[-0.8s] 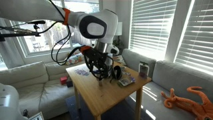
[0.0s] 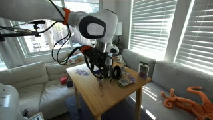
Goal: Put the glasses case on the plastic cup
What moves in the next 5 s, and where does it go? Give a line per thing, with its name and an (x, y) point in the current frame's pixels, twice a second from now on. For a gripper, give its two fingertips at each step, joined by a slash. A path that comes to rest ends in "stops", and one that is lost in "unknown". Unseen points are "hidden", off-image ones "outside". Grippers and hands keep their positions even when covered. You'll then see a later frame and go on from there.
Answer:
black glasses case: (116, 73) (116, 73) (116, 73) (116, 73) (116, 73) (116, 73) (116, 72) (115, 71) (115, 68) (113, 62) (112, 55)
gripper: (101, 79)/(92, 71) (107, 62)/(100, 56) (116, 67)/(107, 63) (117, 66)/(108, 62) (117, 65)/(106, 64) (114, 66)/(103, 66) (114, 70)/(106, 69) (111, 69)/(108, 68) (111, 68)/(110, 68) (110, 59)/(109, 59) (106, 52)/(106, 52)

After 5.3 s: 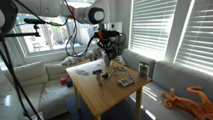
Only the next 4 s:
black glasses case: (111, 52) (110, 49) (109, 46) (109, 46) (109, 46) (108, 48) (108, 49) (109, 49) (110, 49)
gripper: (107, 53)/(106, 53) (104, 48)/(104, 48) (104, 48)/(104, 48) (105, 48)/(105, 48) (104, 48)/(104, 49) (102, 49)/(102, 49) (104, 51)/(103, 51) (105, 50)/(101, 51) (103, 41)/(95, 44)

